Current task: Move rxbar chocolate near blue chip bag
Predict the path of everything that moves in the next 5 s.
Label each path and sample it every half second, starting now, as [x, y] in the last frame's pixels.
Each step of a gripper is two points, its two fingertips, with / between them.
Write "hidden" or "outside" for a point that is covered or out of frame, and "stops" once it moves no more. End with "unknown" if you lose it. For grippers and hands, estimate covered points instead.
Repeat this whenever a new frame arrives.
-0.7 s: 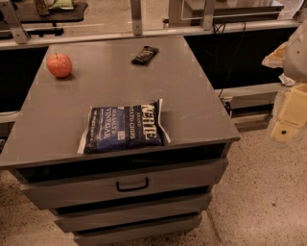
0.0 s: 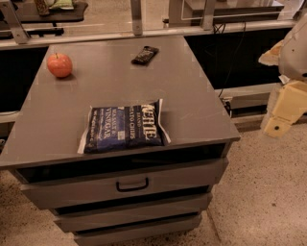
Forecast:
robot gripper with yellow fingers: [266, 136]/[260, 60] [234, 115]/[239, 48] [203, 94]/[218, 37] [199, 92]/[216, 36] [184, 82]/[205, 34] [164, 68]/[189, 31] [149, 60]/[176, 33] [140, 61]/[165, 37] [134, 63]/[158, 41] [132, 63]/[152, 46] [135, 59]/[145, 50]

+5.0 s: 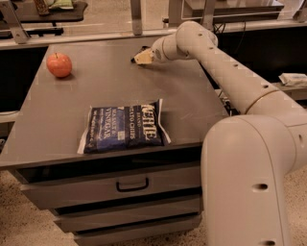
black rxbar chocolate bar: [143, 56] [145, 52] [145, 49] [145, 51] [149, 64] [153, 82] [160, 97] [169, 105] [179, 100] [186, 97] [188, 97]
robot gripper with yellow fingers: [135, 59]/[145, 50] [137, 56]/[146, 49] [137, 54]/[148, 44] [139, 56]/[151, 42] [145, 72]/[152, 54] [154, 92]/[154, 72] [165, 107]/[160, 86] [176, 113]/[170, 96] [183, 106]/[181, 101] [190, 102]/[188, 98] [203, 103]/[198, 85]

